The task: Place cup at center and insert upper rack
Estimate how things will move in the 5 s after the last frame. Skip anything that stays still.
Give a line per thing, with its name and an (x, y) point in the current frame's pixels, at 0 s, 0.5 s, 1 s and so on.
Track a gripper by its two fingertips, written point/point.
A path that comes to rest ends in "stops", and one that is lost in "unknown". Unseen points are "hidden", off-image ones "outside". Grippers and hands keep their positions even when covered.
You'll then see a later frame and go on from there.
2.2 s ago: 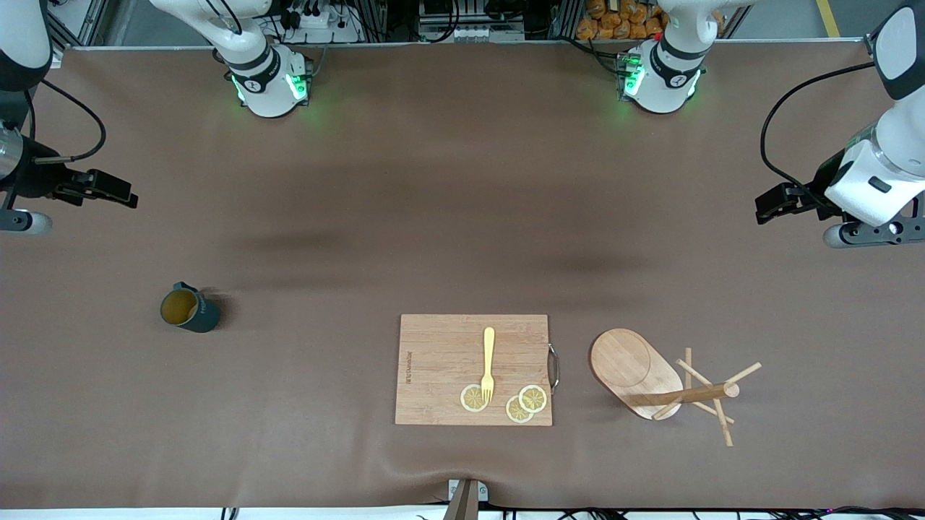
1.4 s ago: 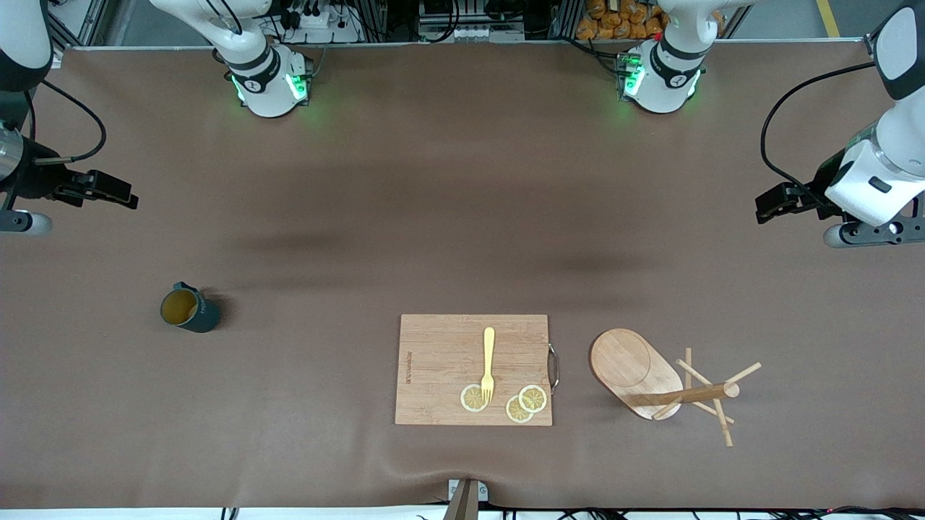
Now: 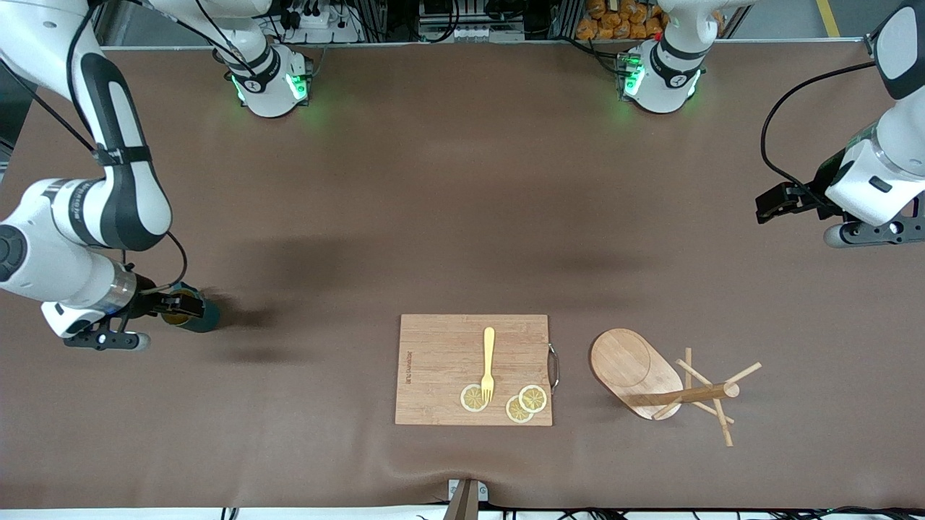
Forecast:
dark teal mug: (189, 308) (189, 308) (189, 308) (189, 308) (189, 312) (207, 311) (267, 295) (328, 278) (384, 258) (428, 229) (461, 206)
robot's right gripper: (157, 312)/(199, 314) (170, 312)/(210, 314) (172, 313)/(211, 314) (180, 312)/(213, 313) (197, 313)/(200, 313) (199, 315)/(201, 315) (232, 310)/(234, 309) (315, 282)/(317, 281) (396, 245)/(398, 244) (449, 211)/(451, 209) (476, 188)/(478, 187)

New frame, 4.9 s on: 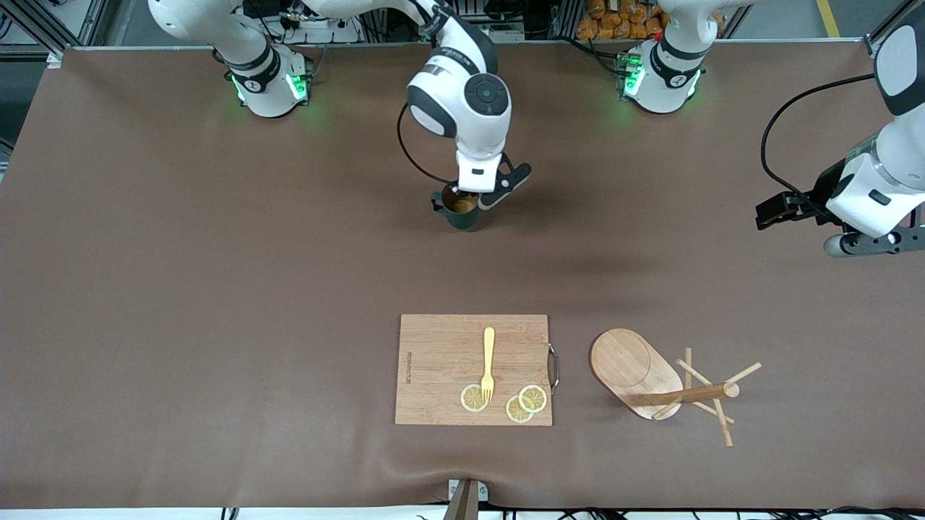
robot's left gripper: (760, 226)/(814, 221) (764, 227)/(818, 221) (761, 226)/(815, 221) (761, 226)/(815, 221) (748, 226)/(802, 220) (746, 227)/(800, 219) (726, 226)/(779, 216) (675, 220)/(723, 201) (577, 189)/(616, 158) (501, 177)/(532, 142) (452, 186)/(475, 152)
robot's right gripper: (472, 192)/(473, 191) (485, 180)/(487, 179) (486, 181)/(488, 180) (484, 183)/(487, 182) (479, 190)/(500, 177) (458, 198)/(495, 182) (322, 194)/(375, 187) (159, 217)/(217, 218) (37, 238)/(97, 236) (16, 250)/(76, 250) (36, 238)/(93, 238)

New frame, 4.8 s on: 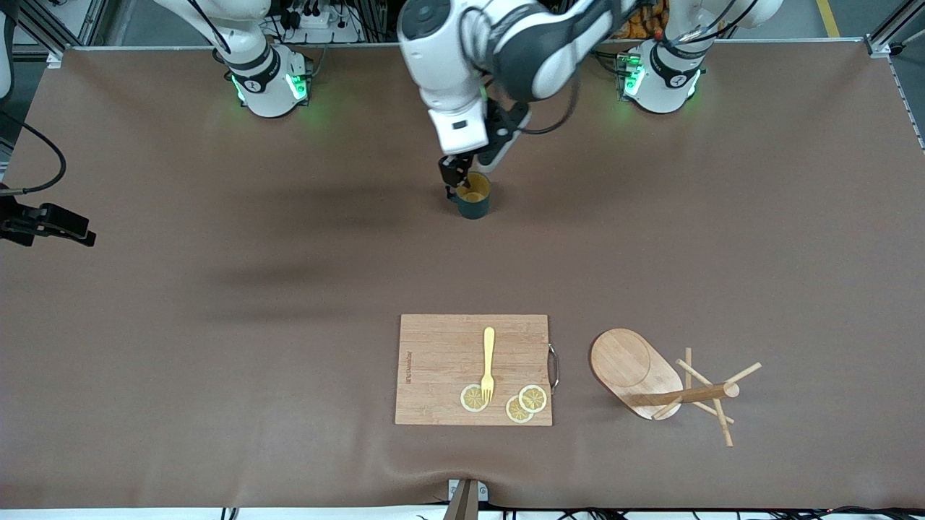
dark teal mug: (471, 195) (471, 195) (471, 195) (471, 195) (471, 195) (471, 195) (470, 195) (465, 198) (458, 205) (489, 231) (529, 263)
robot's left gripper: (466, 182)/(492, 147) (428, 186)/(451, 153) (417, 188)/(439, 159) (438, 198)/(456, 168) (439, 203)/(455, 173) (442, 203)/(455, 179) (449, 195)/(452, 188) (437, 192)/(441, 185) (427, 197)/(432, 190) (450, 222)/(456, 214) (506, 250)/(513, 242)
robot's right gripper: (34, 241)/(91, 241) (37, 238)/(93, 238) (41, 231)/(96, 236) (45, 230)/(99, 235) (52, 231)/(106, 236) (46, 231)/(100, 236) (37, 230)/(91, 236) stops

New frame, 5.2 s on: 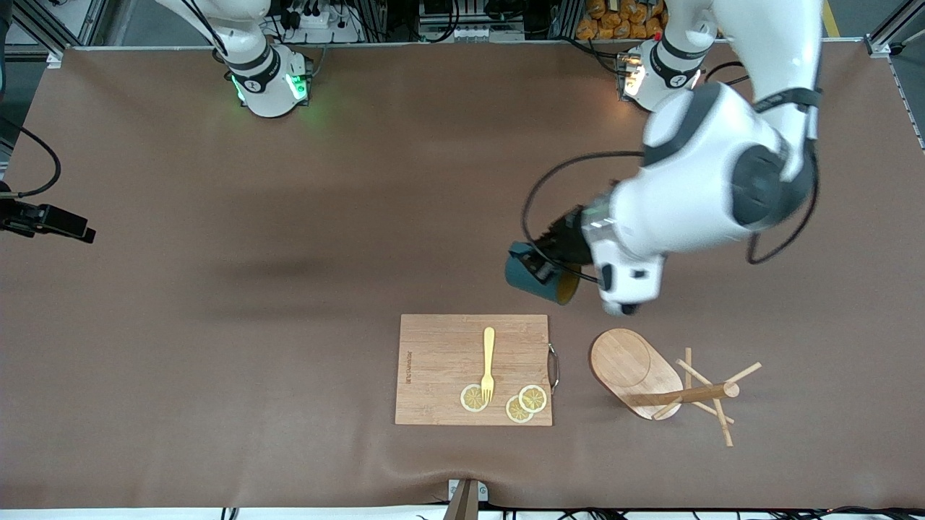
dark teal mug: (542, 273) (587, 299) (631, 324) (647, 333) (658, 339) (669, 348) (675, 354) (680, 359) (682, 366) stops
robot's left gripper: (522, 259)/(529, 250) (578, 287)/(582, 277) (643, 311)/(643, 302) (663, 320)/(663, 312) (674, 325)/(673, 318) (684, 334)/(682, 326) (692, 342)/(689, 334) (700, 348)/(697, 340) (703, 352)/(699, 344) (719, 367)/(704, 336) (732, 369)/(715, 333)
robot's right gripper: (36, 232)/(91, 237) (40, 233)/(96, 237) (45, 223)/(100, 229) (49, 218)/(103, 225) stops

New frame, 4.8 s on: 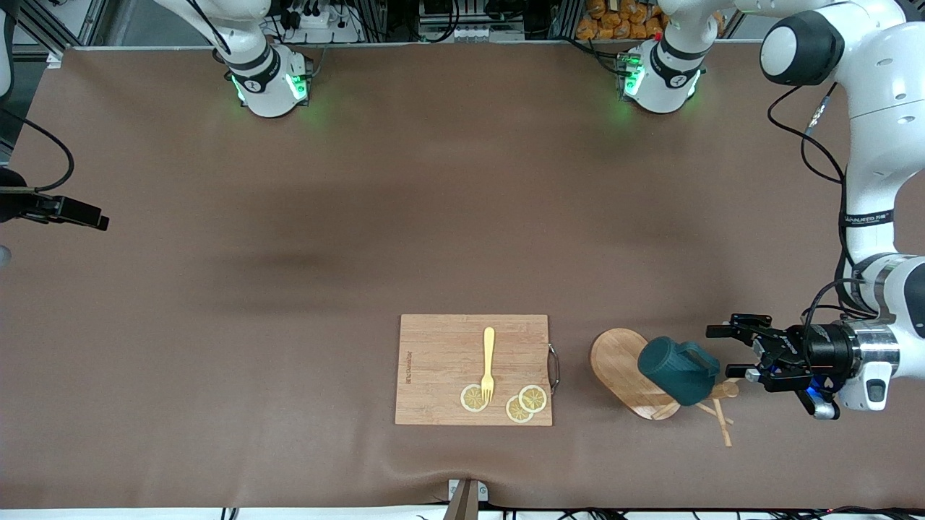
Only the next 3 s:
robot's left gripper: (727, 371)/(708, 333) (732, 352)/(726, 321) (727, 300)/(753, 288) (764, 251)/(815, 247) (746, 215)/(801, 205) (744, 206)/(800, 197) (741, 204)/(796, 195)

